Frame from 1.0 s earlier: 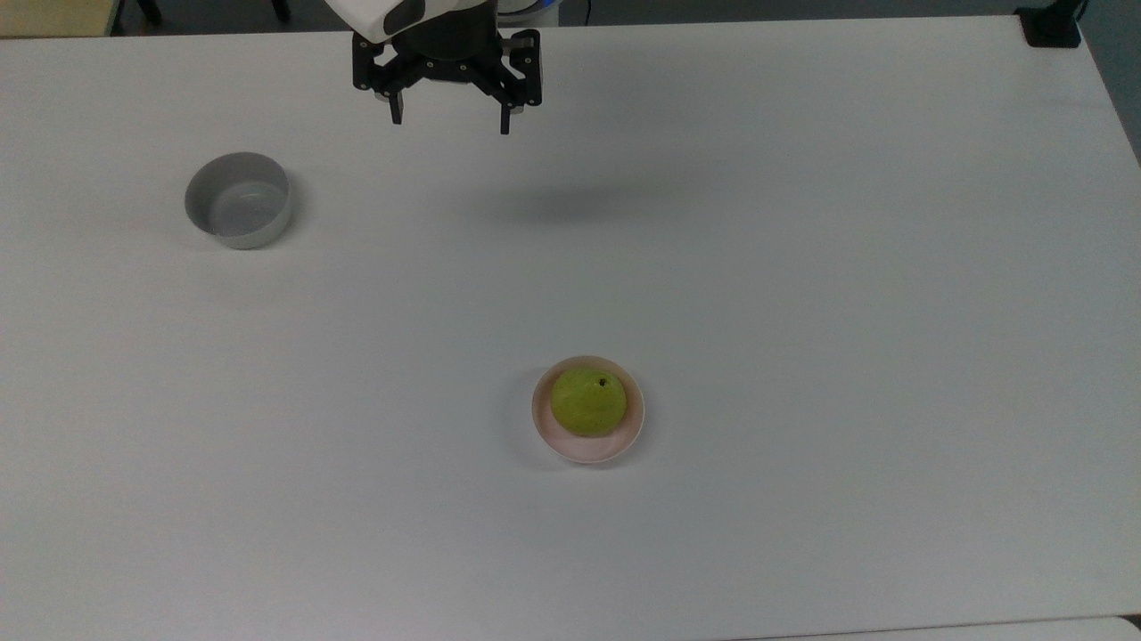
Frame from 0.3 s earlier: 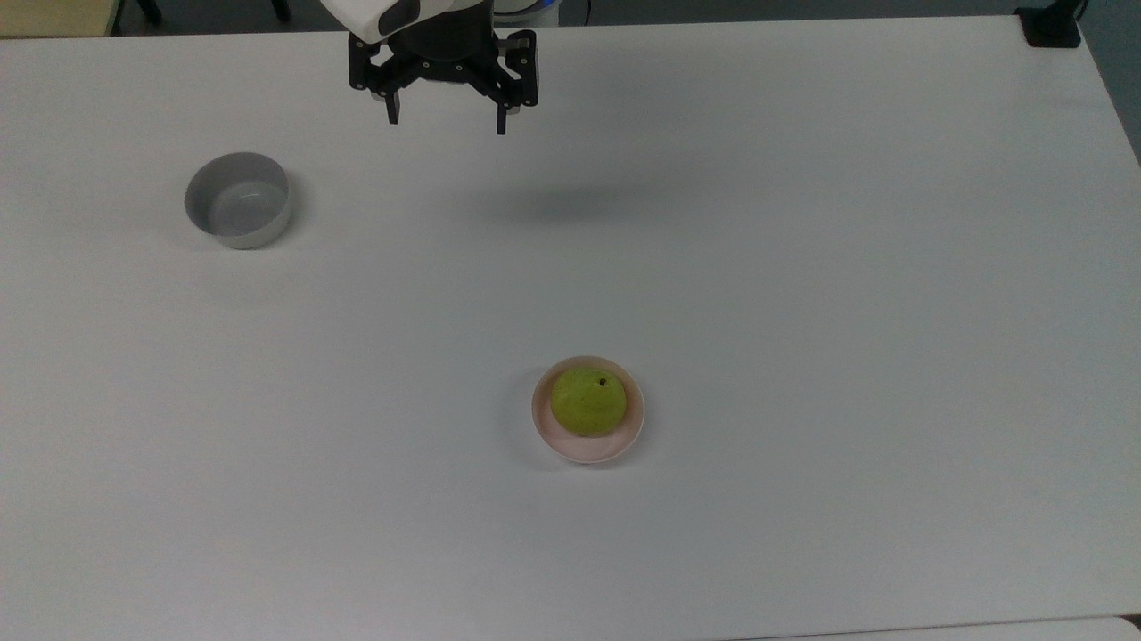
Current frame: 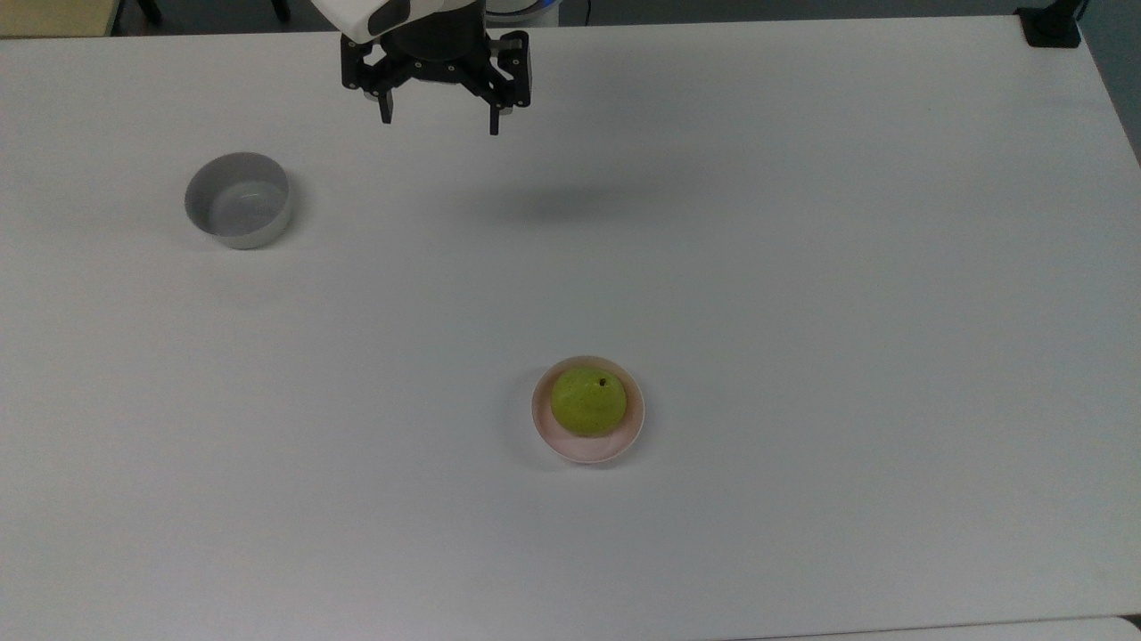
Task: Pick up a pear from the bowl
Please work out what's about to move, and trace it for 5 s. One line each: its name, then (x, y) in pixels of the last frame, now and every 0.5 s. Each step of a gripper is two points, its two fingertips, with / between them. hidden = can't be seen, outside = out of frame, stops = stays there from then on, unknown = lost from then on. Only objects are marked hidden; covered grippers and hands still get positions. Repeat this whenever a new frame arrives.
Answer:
gripper: (392, 116)/(489, 127) (383, 114)/(480, 126) (388, 125)/(488, 135) (460, 226)/(561, 226) (524, 321)/(616, 312) (546, 371)/(630, 361) (548, 385)/(629, 376) (553, 396)/(633, 389) (554, 399)/(628, 391) stops

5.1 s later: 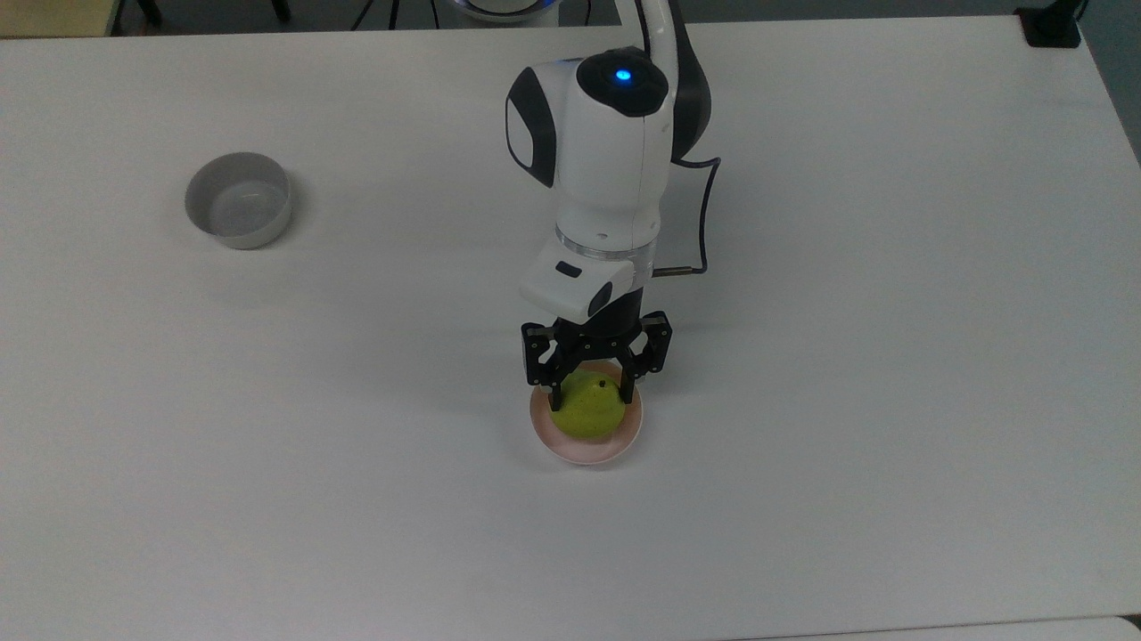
green pear: (588, 404) (590, 386) (485, 386) (409, 401) (388, 424) stops
gripper: (559, 402)/(623, 396) (557, 385)/(628, 379) (463, 381)/(536, 383) (348, 390)/(418, 398) (352, 415)/(419, 422) (352, 418)/(419, 424) (350, 417)/(423, 424) (331, 419)/(415, 428) (377, 342)/(475, 356) (439, 204)/(541, 217) (451, 57)/(554, 58)

